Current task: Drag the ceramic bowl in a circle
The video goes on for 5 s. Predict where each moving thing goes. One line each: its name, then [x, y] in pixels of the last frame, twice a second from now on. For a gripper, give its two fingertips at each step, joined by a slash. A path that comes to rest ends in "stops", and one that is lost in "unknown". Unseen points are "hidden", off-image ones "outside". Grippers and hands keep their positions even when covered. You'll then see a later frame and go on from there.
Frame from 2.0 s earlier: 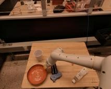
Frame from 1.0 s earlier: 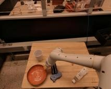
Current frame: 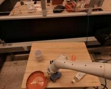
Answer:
orange ceramic bowl: [37, 82] [31, 82] [29, 80] [29, 80] [29, 80] [29, 80] [29, 80] [29, 80] [31, 78] [32, 75] [32, 74]
robot's right gripper: [45, 77]/[45, 77] [39, 75]/[38, 75] [38, 71]/[37, 71] [43, 69]/[38, 71] [45, 69]/[35, 73] [43, 71]/[32, 75] [40, 73]/[31, 78] [40, 75]/[35, 77] [40, 72]/[36, 73] [40, 69]/[37, 70] [41, 69]/[37, 70]

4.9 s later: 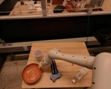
orange ceramic bowl: [32, 74] [33, 77] [33, 81] [37, 79] [43, 76] [41, 72] [35, 71] [29, 77] [32, 82] [40, 81] [43, 75]
robot's right gripper: [41, 69]/[37, 69] [39, 71]/[37, 72] [41, 76]/[40, 77] [48, 78]/[47, 78] [52, 74]/[51, 74] [51, 68]/[50, 68] [43, 68]/[42, 68] [37, 72]/[36, 72] [41, 78]/[40, 79] [50, 79]/[49, 80] [53, 73]/[52, 73]

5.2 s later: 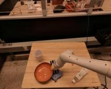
orange ceramic bowl: [44, 72] [40, 69] [33, 70] [31, 77] [34, 81] [39, 78] [42, 71] [39, 68] [29, 73] [28, 80] [35, 82]
robot's right gripper: [52, 70]/[51, 70] [49, 67]/[48, 67] [40, 67]/[39, 67] [38, 73]/[37, 73] [43, 77]/[42, 78] [51, 76]/[50, 76] [51, 68]/[51, 68] [47, 66]/[46, 66] [37, 69]/[36, 69] [35, 76]/[34, 77] [45, 78]/[44, 79]

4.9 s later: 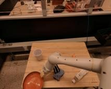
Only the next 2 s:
orange ceramic bowl: [33, 82] [43, 81] [43, 72] [37, 71] [33, 71]
robot's right gripper: [41, 78]/[40, 78] [51, 77]/[50, 77] [52, 69]/[51, 69] [47, 67]/[46, 67] [38, 70]/[37, 70]

